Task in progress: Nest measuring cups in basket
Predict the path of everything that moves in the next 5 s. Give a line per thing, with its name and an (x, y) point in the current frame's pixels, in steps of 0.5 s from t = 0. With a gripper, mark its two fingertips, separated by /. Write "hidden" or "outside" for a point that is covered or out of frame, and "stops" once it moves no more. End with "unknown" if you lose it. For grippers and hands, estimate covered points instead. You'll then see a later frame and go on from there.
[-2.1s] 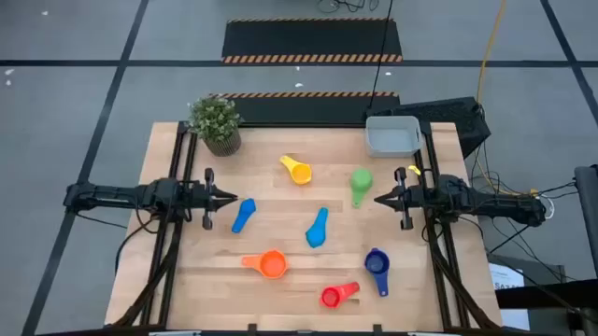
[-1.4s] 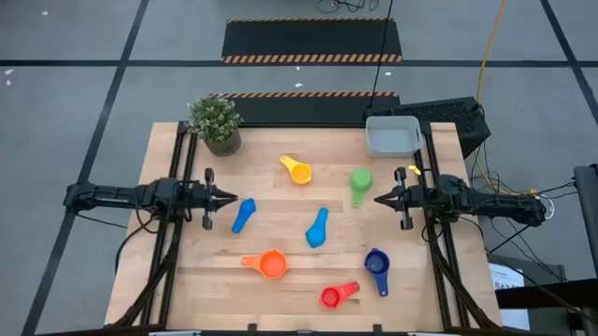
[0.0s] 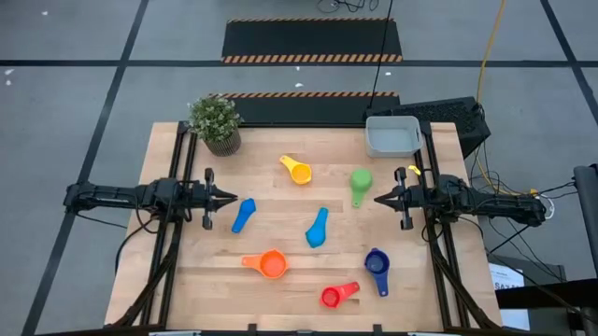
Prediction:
robot's right gripper: (374, 202)/(374, 202) (374, 202)/(374, 202) (374, 202)/(374, 202) (374, 202)/(374, 202) (374, 202)/(374, 202) (374, 202)/(374, 202) (375, 189)/(375, 189) (393, 160)/(393, 160) (395, 120)/(395, 120) (380, 122)/(380, 122) (345, 150)/(345, 150)

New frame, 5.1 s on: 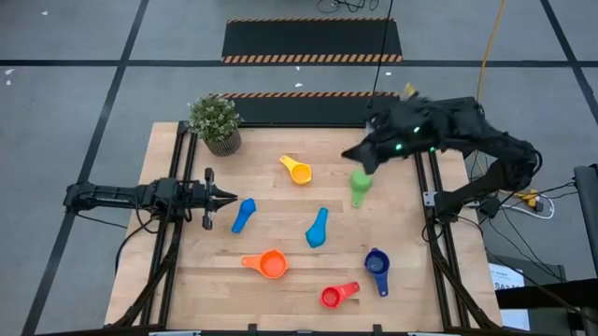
robot's left gripper: (238, 197)/(238, 199) (238, 197)/(238, 199) (237, 192)/(237, 195) (234, 180)/(234, 182) (243, 169)/(243, 171) (263, 186)/(263, 188) (269, 195)/(269, 197) stops
robot's right gripper: (342, 159)/(342, 159) (333, 193)/(335, 192) (330, 205)/(333, 205) (335, 205)/(338, 205) (342, 211)/(346, 212) (347, 214)/(350, 214) (354, 218)/(358, 218) (353, 205)/(357, 200) (354, 208)/(357, 196) (354, 211)/(355, 199) (352, 210)/(352, 201)

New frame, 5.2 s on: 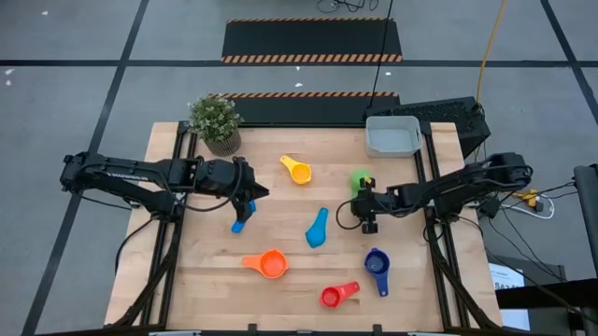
green measuring cup: (361, 186) (359, 184) (358, 182) (357, 181) (353, 187) (347, 197) (337, 201) (334, 197) (334, 195) (334, 192) (337, 185)
robot's left gripper: (269, 191)/(269, 193) (269, 190)/(269, 192) (269, 190)/(269, 192) (269, 190)/(269, 192) (270, 189)/(271, 191) (277, 182)/(278, 187) (307, 184)/(308, 197) (329, 183)/(331, 196) (334, 188)/(335, 201) (340, 187)/(341, 195) (345, 179)/(345, 179)
robot's right gripper: (350, 209)/(350, 200) (351, 204)/(351, 198) (350, 201)/(350, 200) (350, 198)/(350, 198) (350, 194)/(350, 194) (349, 202)/(349, 202) (342, 200)/(342, 200) (340, 196)/(340, 196) (341, 191)/(341, 191) (340, 187)/(340, 187) (343, 175)/(343, 173)

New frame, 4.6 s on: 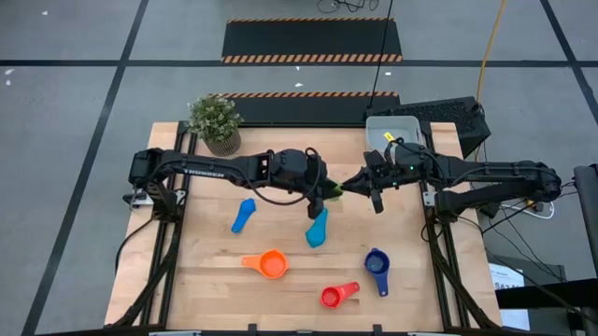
green measuring cup: (334, 191) (337, 183) (325, 119) (312, 76) (318, 78) (324, 80) (329, 83) (333, 92) stops
robot's left gripper: (340, 189)/(341, 193) (344, 172)/(344, 173) (326, 106)/(326, 106) (299, 58)/(299, 58) (294, 51)/(294, 51) (305, 62)/(305, 62) (307, 68)/(307, 68) (311, 75)/(311, 75) (315, 77)/(315, 77) (316, 77)/(316, 77) (319, 78)/(320, 79)
robot's right gripper: (340, 187)/(340, 187) (346, 169)/(346, 166) (366, 141)/(364, 135) (359, 130)/(356, 123) (362, 110)/(360, 104) (363, 107)/(361, 101) (358, 113)/(357, 107) (362, 107)/(360, 102) (355, 110)/(353, 105) (354, 107)/(353, 106) (354, 104)/(354, 104)

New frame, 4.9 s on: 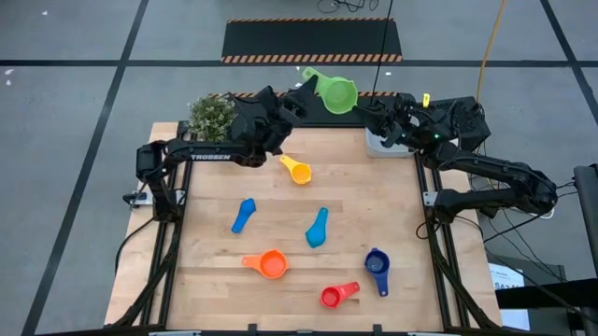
green measuring cup: (335, 91) (342, 86) (330, 124) (329, 132) (328, 141) (328, 144) (330, 142) (330, 139) (327, 140) (323, 142) (306, 155)
robot's left gripper: (319, 78)/(319, 78) (312, 76)/(318, 79) (290, 104)/(294, 103) (292, 131)/(298, 131) (303, 139)/(306, 136) (296, 128)/(298, 127) (297, 134)/(301, 135) (300, 134)/(302, 135) (301, 138)/(302, 139) (302, 138)/(302, 138) (285, 154)/(286, 154)
robot's right gripper: (353, 106)/(353, 106) (363, 99)/(363, 99) (352, 130)/(352, 130) (350, 142)/(350, 142) (351, 143)/(351, 143) (351, 144)/(351, 144) (353, 141)/(353, 141) stops

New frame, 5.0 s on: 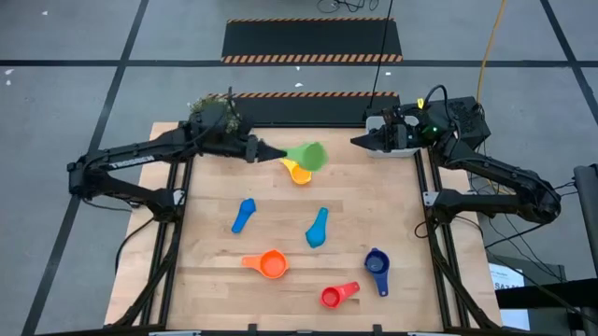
green measuring cup: (306, 155) (284, 184) (277, 217) (275, 243) (269, 254) (268, 262) stops
robot's left gripper: (285, 154)/(286, 154) (254, 176)/(254, 176) (258, 211)/(258, 211) (254, 240)/(254, 240) (249, 248)/(249, 248) (248, 260)/(248, 260) (251, 260)/(251, 260) (250, 257)/(251, 258) (243, 260)/(248, 262) (234, 259)/(243, 263) (233, 260)/(242, 262)
robot's right gripper: (355, 138)/(351, 139) (353, 142)/(349, 142) (350, 134)/(348, 135) (356, 140)/(353, 142) (362, 128)/(359, 132) (361, 133)/(358, 137) (360, 139)/(357, 142) stops

